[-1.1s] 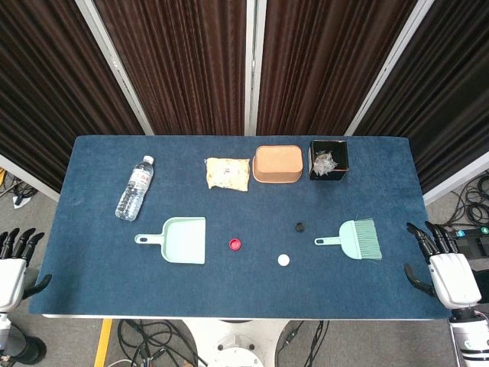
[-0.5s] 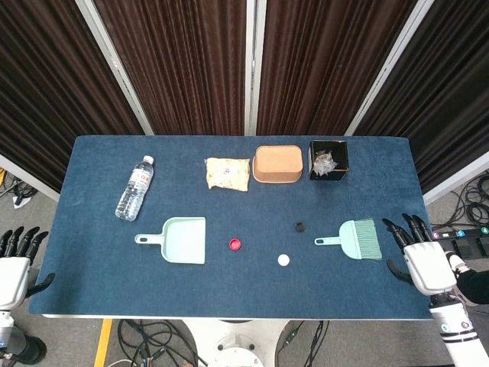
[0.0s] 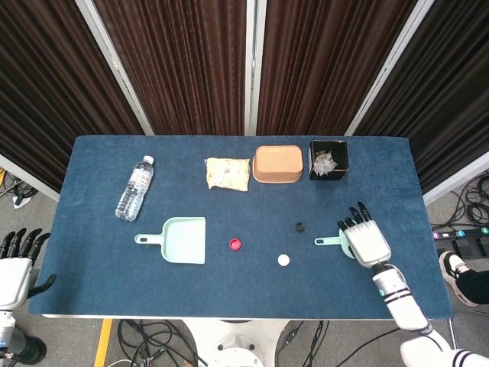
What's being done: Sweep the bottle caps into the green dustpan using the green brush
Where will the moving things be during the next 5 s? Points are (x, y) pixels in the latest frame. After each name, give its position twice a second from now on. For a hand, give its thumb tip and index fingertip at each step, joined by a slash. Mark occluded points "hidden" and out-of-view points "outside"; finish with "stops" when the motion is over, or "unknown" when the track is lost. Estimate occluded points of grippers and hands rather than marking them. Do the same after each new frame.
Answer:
green dustpan: (179, 240) (179, 240) (179, 240) (179, 240) (179, 240) (179, 240) (179, 240) (179, 240) (179, 240) (183, 240) (190, 239)
green brush: (355, 239) (355, 239) (355, 239) (355, 239) (354, 231) (353, 210) (356, 208) (358, 211) (357, 213) (342, 220) (305, 227)
left robot hand: (55, 275)/(50, 234) (55, 276)/(50, 234) (56, 276)/(50, 235) (57, 276)/(51, 235) (76, 255)/(75, 218) (118, 247)/(124, 221) (144, 247)/(152, 223) (149, 248)/(156, 228) (151, 248)/(157, 228) (155, 247)/(161, 227) (160, 245)/(170, 225)
right robot hand: (349, 249)/(339, 222) (334, 245)/(327, 225) (326, 245)/(319, 228) (325, 245)/(319, 229) (327, 238)/(319, 223) (329, 222)/(321, 203) (331, 220)/(324, 202) (333, 222)/(327, 203) (333, 223)/(327, 204) (322, 227)/(315, 209) (290, 235)/(281, 217)

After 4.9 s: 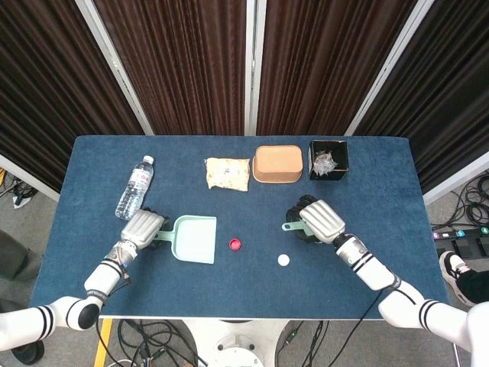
green dustpan: (189, 239) (197, 242) (204, 244) (208, 245) (211, 245) (218, 245) (227, 247) stops
green brush: (311, 225) (279, 235) (273, 239) (283, 251) (276, 254) (257, 251) (242, 246) (238, 241) (276, 231) (314, 234) (323, 241)
black bottle cap: hidden hidden hidden (258, 242) hidden hidden hidden hidden (238, 242) stops
white bottle cap: (283, 260) (283, 260) (282, 263) hidden hidden hidden hidden (239, 263) stops
left robot hand: (158, 245)/(168, 225) (168, 245)/(178, 226) (175, 245)/(186, 227) (179, 245)/(191, 227) (182, 245)/(194, 227) (190, 245)/(202, 228) (198, 246)/(210, 228) (201, 246)/(213, 228) (198, 238)/(210, 216) (160, 222)/(168, 194) (107, 219)/(108, 187)
right robot hand: (296, 233)/(287, 215) (264, 242)/(256, 224) (260, 247)/(253, 229) (269, 257)/(263, 239) (262, 259)/(256, 241) (242, 255)/(237, 237) (229, 250)/(225, 233) (225, 245)/(221, 230) (263, 237)/(257, 221) (294, 244)/(285, 227) (318, 244)/(304, 214)

